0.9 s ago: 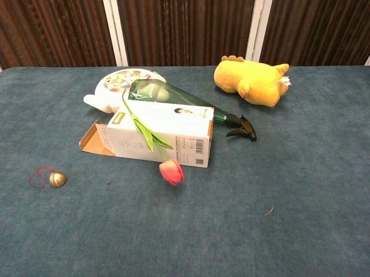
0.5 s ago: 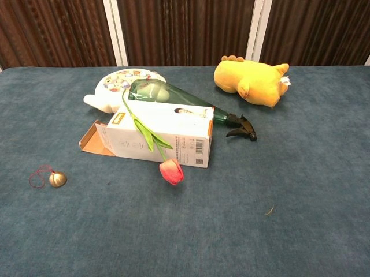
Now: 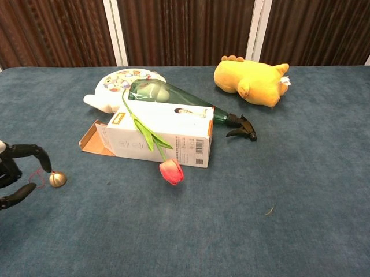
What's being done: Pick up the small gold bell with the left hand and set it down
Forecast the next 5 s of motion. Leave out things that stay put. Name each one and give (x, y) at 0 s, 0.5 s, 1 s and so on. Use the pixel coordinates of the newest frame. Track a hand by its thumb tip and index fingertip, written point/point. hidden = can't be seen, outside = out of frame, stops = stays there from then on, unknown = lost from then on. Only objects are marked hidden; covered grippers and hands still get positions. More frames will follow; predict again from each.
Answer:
small gold bell with red string: (57, 179) (57, 179) (57, 179) (57, 179) (57, 179) (57, 179) (58, 179) (58, 179) (54, 176) (39, 172) (34, 169)
left robot hand: (35, 185)/(50, 171) (47, 179)/(58, 167) (55, 175)/(63, 167) (57, 174)/(61, 170) (54, 175)/(58, 171) (52, 175)/(55, 172) (53, 175)/(54, 172) (54, 174)/(54, 171) (47, 170)/(47, 167) (31, 166)/(32, 164) (27, 164)/(27, 161)

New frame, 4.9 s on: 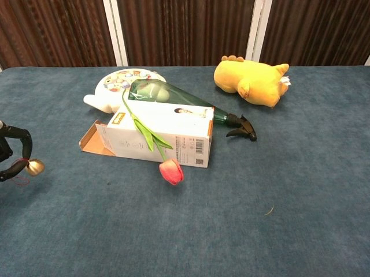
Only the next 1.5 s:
small gold bell with red string: (35, 167) (34, 174) (35, 179) (35, 179)
left robot hand: (27, 162)/(27, 159) (27, 170)/(27, 167) (25, 175)/(40, 160) outside

